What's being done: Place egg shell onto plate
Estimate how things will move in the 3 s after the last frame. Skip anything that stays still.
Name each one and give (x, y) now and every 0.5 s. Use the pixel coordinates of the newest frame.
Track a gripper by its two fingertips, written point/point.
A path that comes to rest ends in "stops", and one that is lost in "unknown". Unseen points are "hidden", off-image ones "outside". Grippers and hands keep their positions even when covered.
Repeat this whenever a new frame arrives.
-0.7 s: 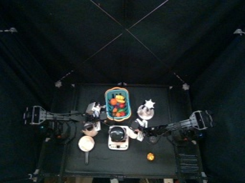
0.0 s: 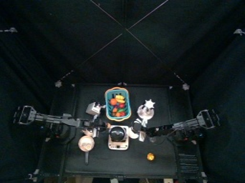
brown egg shell half: (108, 125) (120, 126) (129, 130) (132, 133) stops
left gripper: (108, 128)/(109, 123) (120, 128)/(121, 124) (129, 132)/(130, 127) (132, 135)/(132, 130) stops
right gripper: (134, 133)/(136, 128) (136, 134)/(139, 126) (139, 133)/(143, 125) (142, 131)/(147, 123) (146, 129)/(151, 122) (148, 128)/(153, 121) (148, 128)/(153, 121)

